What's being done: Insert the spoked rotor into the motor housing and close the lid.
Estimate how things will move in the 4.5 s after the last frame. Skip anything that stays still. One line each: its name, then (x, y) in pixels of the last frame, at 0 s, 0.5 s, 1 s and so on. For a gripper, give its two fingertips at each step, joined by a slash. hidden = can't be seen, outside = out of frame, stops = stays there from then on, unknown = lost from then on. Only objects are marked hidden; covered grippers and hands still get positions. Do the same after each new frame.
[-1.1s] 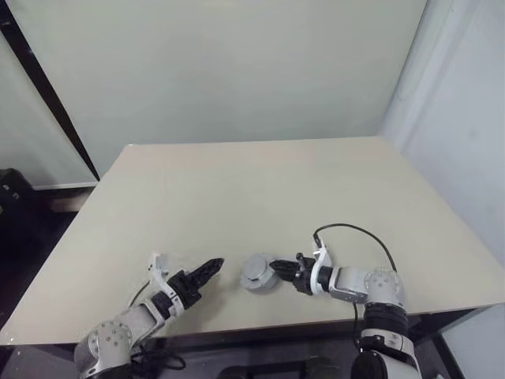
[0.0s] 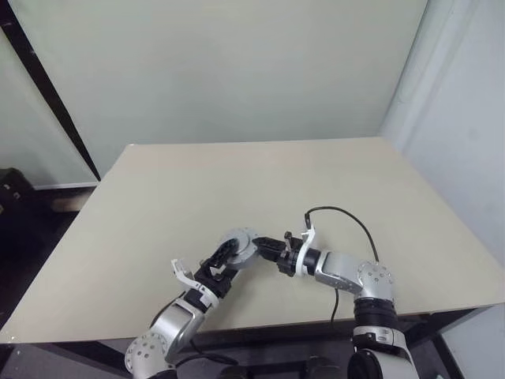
gray round motor housing: (240, 248) (236, 246) (235, 243) (208, 232) (185, 233) (184, 233) (179, 237) (174, 241) stops
left gripper: (237, 240)/(241, 260) (236, 238)/(237, 249) (235, 235)/(236, 246) (211, 225)/(211, 236) (193, 230)/(181, 233) (192, 230)/(180, 234) (188, 235)/(176, 240) (194, 242)/(177, 243) (218, 248)/(197, 240) (242, 257)/(218, 242)
right gripper: (252, 241)/(255, 249) (248, 238)/(252, 248) (245, 227)/(255, 247) (255, 243)/(260, 249) (249, 257)/(268, 236) (251, 261)/(269, 239) (252, 262)/(269, 241) (262, 259)/(281, 239) (288, 250)/(308, 234) (312, 245)/(333, 232)

